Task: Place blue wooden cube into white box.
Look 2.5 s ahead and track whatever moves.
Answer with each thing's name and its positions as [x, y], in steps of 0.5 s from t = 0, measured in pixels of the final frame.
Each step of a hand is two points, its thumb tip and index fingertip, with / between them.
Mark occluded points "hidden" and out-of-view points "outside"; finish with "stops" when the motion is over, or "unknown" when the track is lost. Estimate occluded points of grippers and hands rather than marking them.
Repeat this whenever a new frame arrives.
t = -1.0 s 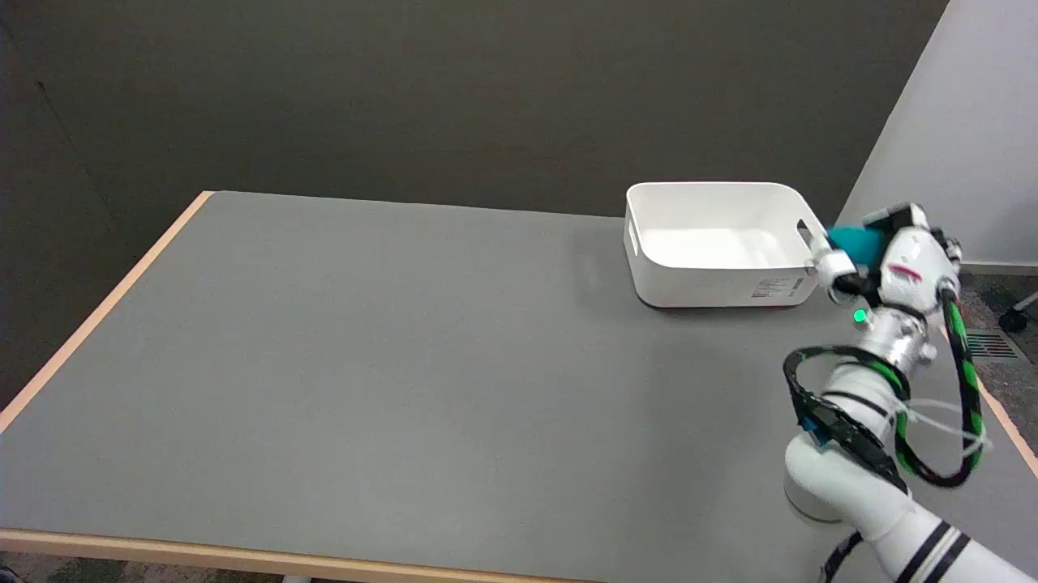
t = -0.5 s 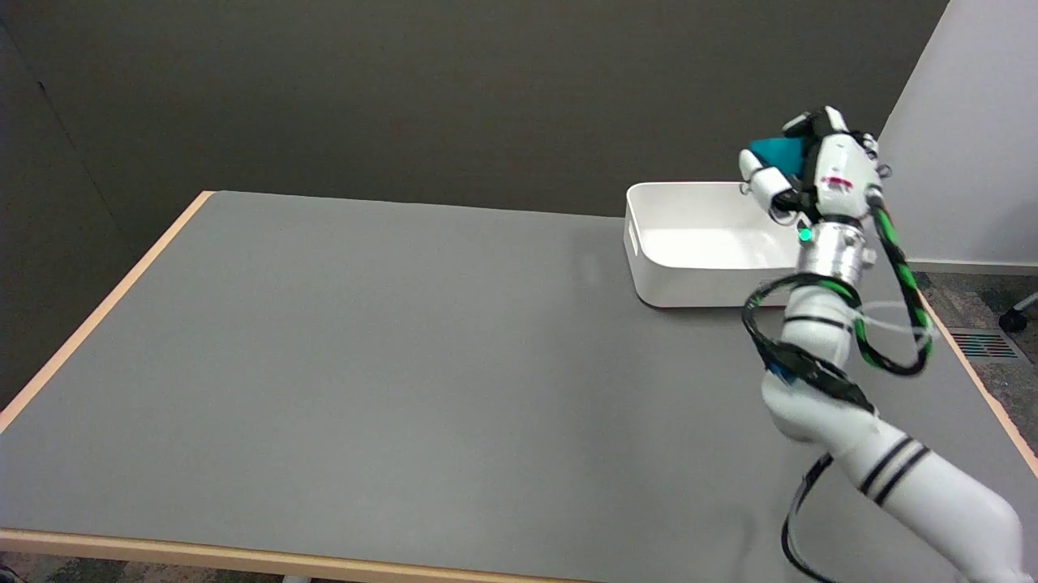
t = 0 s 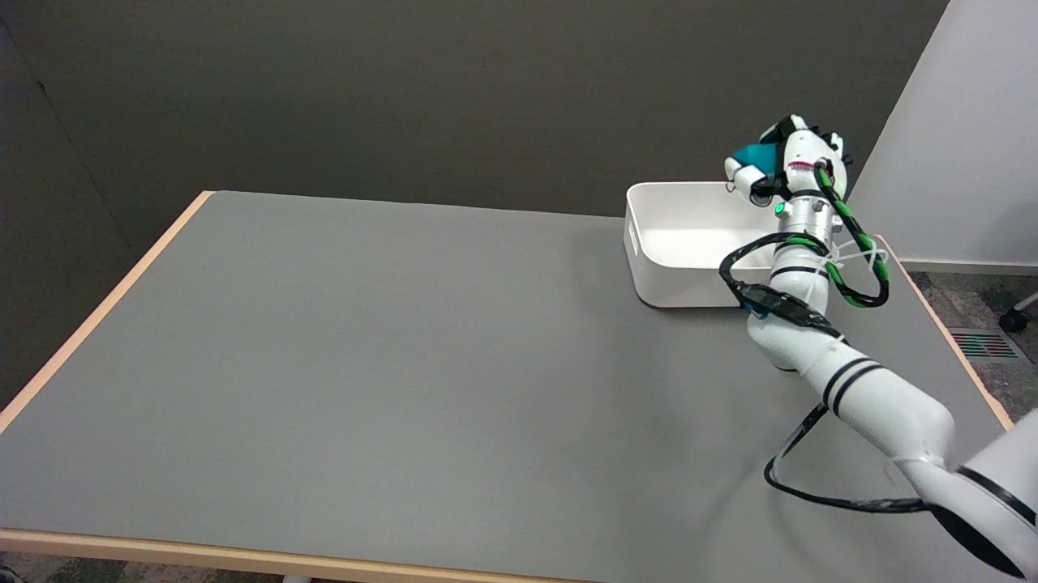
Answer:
blue wooden cube: [757, 162] [743, 193] [719, 230] [702, 264] stops
white robot hand: [730, 164]/[762, 141] [720, 197]/[746, 176] [701, 226]/[732, 198] [701, 216]/[757, 180] [720, 187]/[774, 142] [739, 157]/[790, 103]

